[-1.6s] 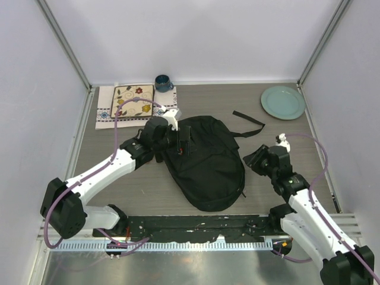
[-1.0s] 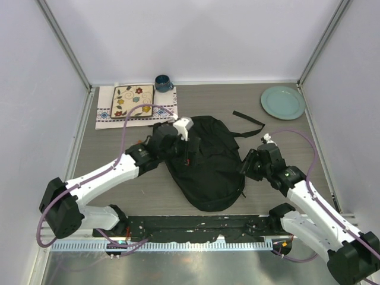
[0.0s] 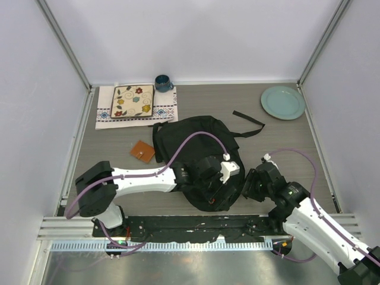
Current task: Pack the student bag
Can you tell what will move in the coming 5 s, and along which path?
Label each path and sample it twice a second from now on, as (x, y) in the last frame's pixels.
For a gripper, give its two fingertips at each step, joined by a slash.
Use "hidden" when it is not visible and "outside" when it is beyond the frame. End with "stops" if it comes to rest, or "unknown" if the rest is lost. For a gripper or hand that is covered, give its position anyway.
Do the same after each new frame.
robot's left gripper: (217, 193)/(229, 208) (220, 197)/(228, 208) (223, 202)/(223, 202) (222, 202)/(222, 202) (222, 202)/(222, 202) (219, 204)/(219, 204) (206, 206)/(206, 206) (203, 203)/(203, 203) stops
robot's right gripper: (237, 191)/(245, 195) (238, 192)/(240, 192) (238, 191)/(242, 192) (239, 191)/(244, 193) (238, 192)/(244, 195) (237, 193)/(245, 195) (230, 193)/(237, 195) (222, 204)/(229, 204) (227, 202)/(227, 202) (237, 178)/(238, 178) (240, 164)/(240, 164)

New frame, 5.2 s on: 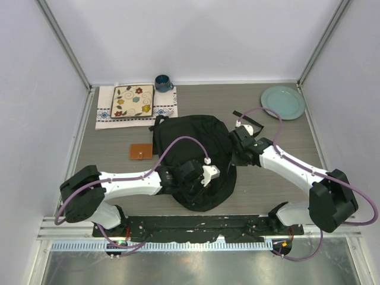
robot's left gripper: (201, 200)/(203, 202) (225, 174)/(235, 185) (231, 173)/(242, 182) (214, 176)/(227, 185) (224, 183)/(236, 194) (229, 186)/(229, 186) (228, 189)/(228, 190) (227, 192)/(227, 193) (222, 187)/(232, 196) (212, 172)/(225, 179) (209, 172)/(222, 179)
robot's right gripper: (236, 163)/(236, 163) (236, 175)/(236, 175) (241, 176)/(241, 176) (234, 171)/(234, 171) (233, 170)/(233, 170) (233, 169)/(233, 169) (237, 161)/(237, 161) (234, 156)/(244, 157) (242, 152)/(246, 153) (233, 167)/(233, 167) (235, 162)/(235, 162)

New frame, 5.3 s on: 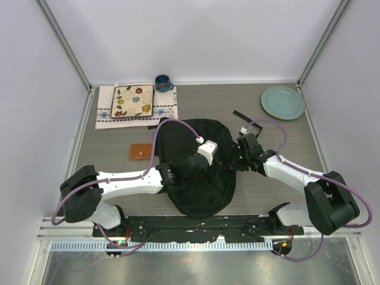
robot's left gripper: (206, 170)/(220, 177) (200, 170)/(214, 177) (193, 164)/(208, 170) (190, 163)/(206, 169) (187, 164)/(203, 171) (183, 162)/(201, 168) (183, 162)/(200, 168) (182, 162)/(199, 168) (176, 139)/(196, 142) (183, 135)/(204, 138) (181, 129)/(202, 129)
robot's right gripper: (228, 167)/(228, 167) (224, 164)/(224, 164) (235, 161)/(236, 161) (225, 174)/(225, 175) (230, 178)/(230, 178) (224, 163)/(235, 166) (223, 176)/(234, 178) (230, 178)/(231, 178) (236, 184)/(236, 184) (230, 169)/(247, 173) (232, 151)/(247, 157)

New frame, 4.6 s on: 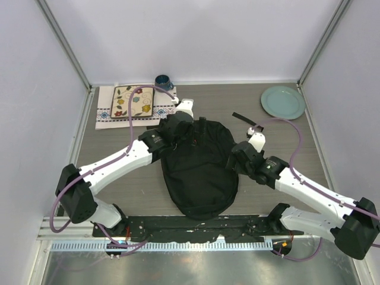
robot's left gripper: (184, 132)/(205, 135) (182, 129)/(203, 128) (186, 128)/(207, 127) (187, 128)/(208, 127) (199, 139)/(217, 139) (207, 148)/(223, 148) (211, 152)/(221, 153) (214, 153)/(214, 153) (210, 150)/(211, 150) (209, 149)/(209, 149) (208, 147)/(209, 147)
robot's right gripper: (230, 162)/(246, 166) (229, 150)/(244, 156) (225, 147)/(239, 152) (225, 147)/(238, 152) (235, 149)/(248, 155) (239, 149)/(250, 154) (239, 148)/(249, 153) (238, 148)/(249, 153) (221, 149)/(230, 153) (213, 153)/(220, 157) (215, 153)/(216, 153)

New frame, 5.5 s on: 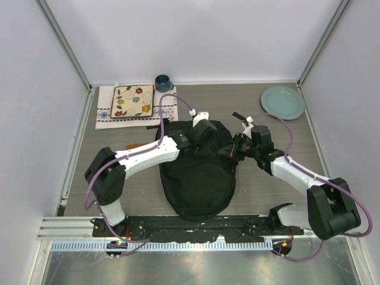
black backpack: (197, 167) (203, 168) stops
robot's left gripper: (207, 148)/(207, 148) (176, 154)/(176, 154) (159, 155)/(171, 153) (208, 142)/(224, 142) (217, 146)/(228, 147) (215, 149)/(224, 149) (219, 151)/(220, 151) (216, 149)/(216, 149) (193, 150)/(193, 150) (164, 152)/(164, 152) (152, 151)/(172, 149)
robot's right gripper: (219, 152)/(220, 153) (228, 158)/(228, 158) (230, 157)/(230, 157) (230, 157)/(230, 157) (230, 156)/(230, 156) (229, 156)/(230, 157) (229, 156)/(230, 157) (230, 156)/(230, 156) (230, 156)/(230, 156) (231, 157)/(231, 157) (230, 147)/(238, 150)

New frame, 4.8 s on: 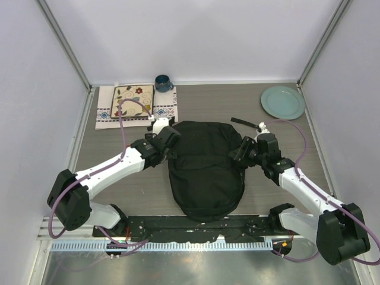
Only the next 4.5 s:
brown leather wallet: hidden hidden (138, 151) (138, 151) (138, 151) (139, 152) (140, 154) (142, 154) (145, 155) (147, 155)
robot's left gripper: (156, 151)/(170, 151) (145, 149)/(166, 145) (117, 163)/(133, 149) (112, 157)/(124, 142) (117, 153)/(128, 138) (126, 147)/(134, 136) (129, 148)/(134, 142) (130, 149)/(133, 144) (129, 155)/(137, 144) (119, 148)/(131, 135)
robot's right gripper: (229, 154)/(236, 157) (228, 143)/(238, 146) (180, 143)/(189, 143) (151, 147)/(161, 148) (148, 146)/(158, 148) (144, 148)/(153, 149) (149, 150)/(151, 150) (149, 151)/(150, 151) (150, 150)/(150, 150) (155, 148)/(155, 148)

